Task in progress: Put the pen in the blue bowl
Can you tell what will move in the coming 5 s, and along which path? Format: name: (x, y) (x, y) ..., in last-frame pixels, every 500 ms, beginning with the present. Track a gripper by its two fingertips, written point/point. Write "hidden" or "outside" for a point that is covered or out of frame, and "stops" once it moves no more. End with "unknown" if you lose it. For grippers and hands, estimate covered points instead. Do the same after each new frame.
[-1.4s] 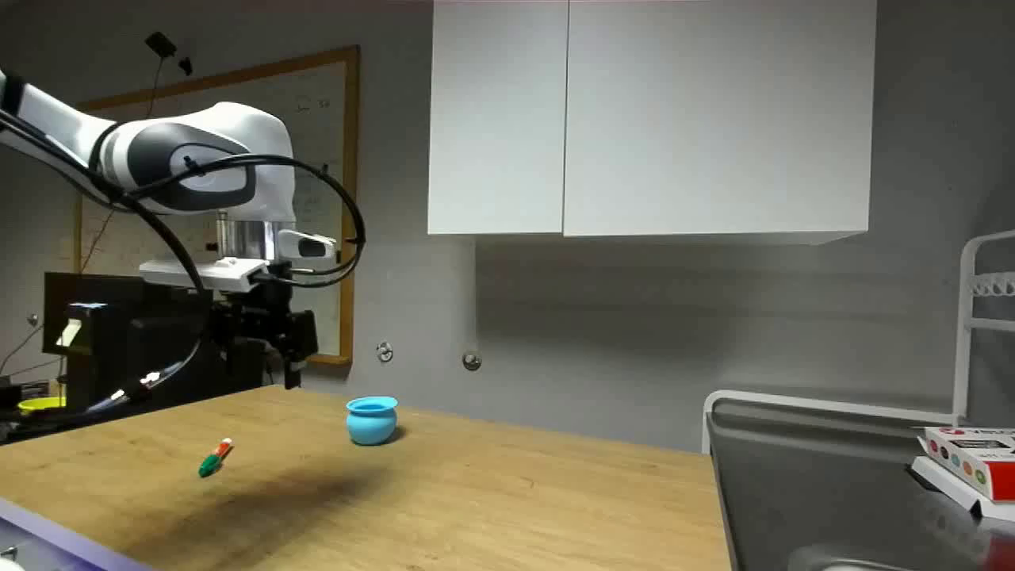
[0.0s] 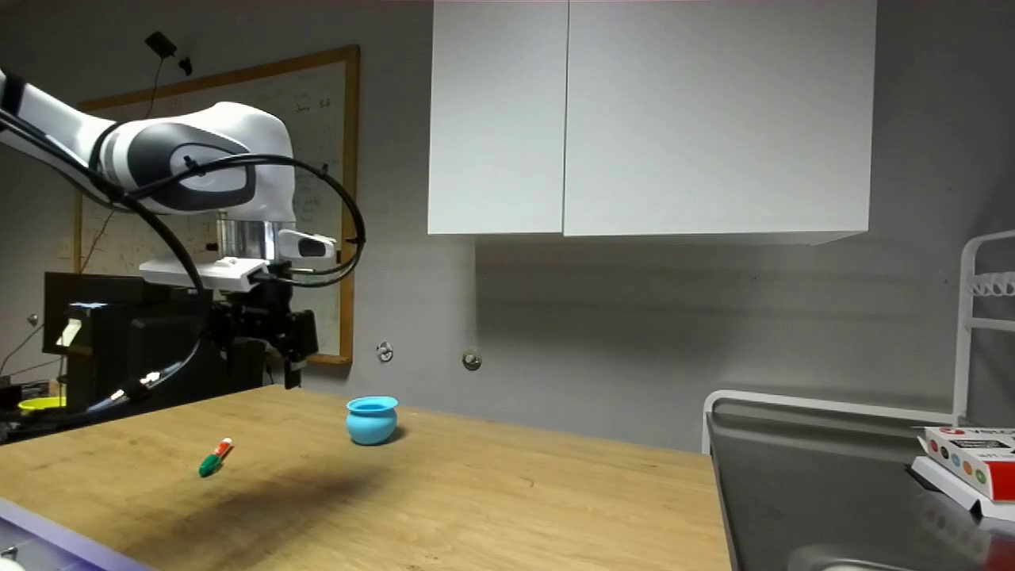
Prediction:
pen with green cap: (216, 458) (216, 458) (216, 458) (216, 458) (216, 458) (216, 458) (222, 459) (242, 455) (262, 431) (289, 388) (330, 344)
gripper: (292, 389)/(238, 380) (286, 386)/(231, 382) (261, 389)/(202, 395) (241, 401)/(179, 410) (245, 420)/(185, 427) (248, 447)/(190, 453) (252, 456)/(211, 459) (248, 452)/(236, 454) (273, 432)/(261, 435) (301, 381)/(291, 384) (342, 335)/(335, 338)

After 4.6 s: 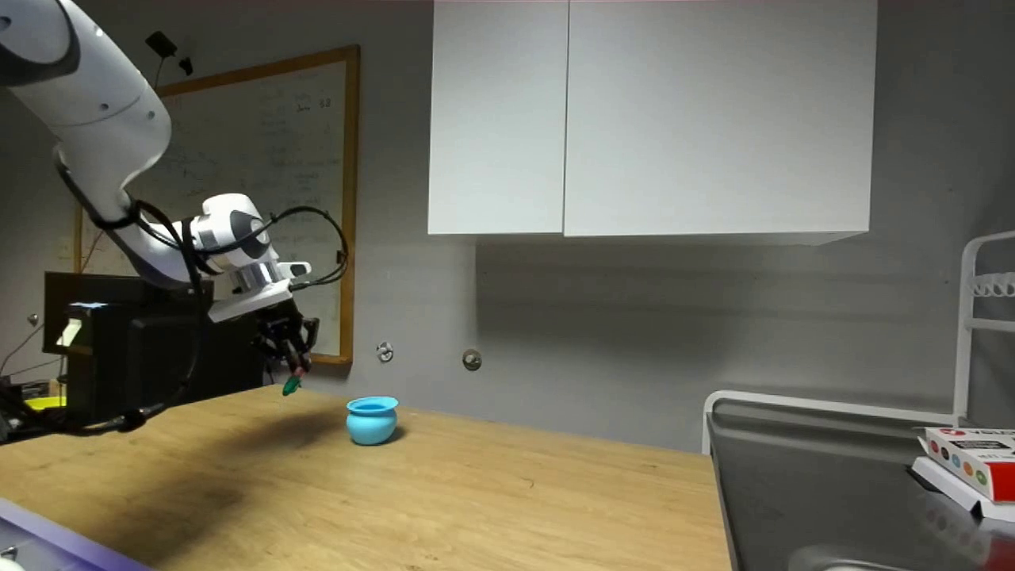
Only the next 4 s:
pen with green cap: (295, 379) (338, 337) (362, 330) (373, 361) (384, 368) (389, 383) (390, 393) (388, 399) (385, 404)
gripper: (308, 371)/(299, 374) (351, 327)/(344, 330) (373, 318)/(368, 320) (385, 350)/(381, 352) (397, 357)/(393, 359) (401, 375)/(397, 377) (402, 379)/(394, 381) (403, 375)/(384, 381) (377, 380)/(351, 386)

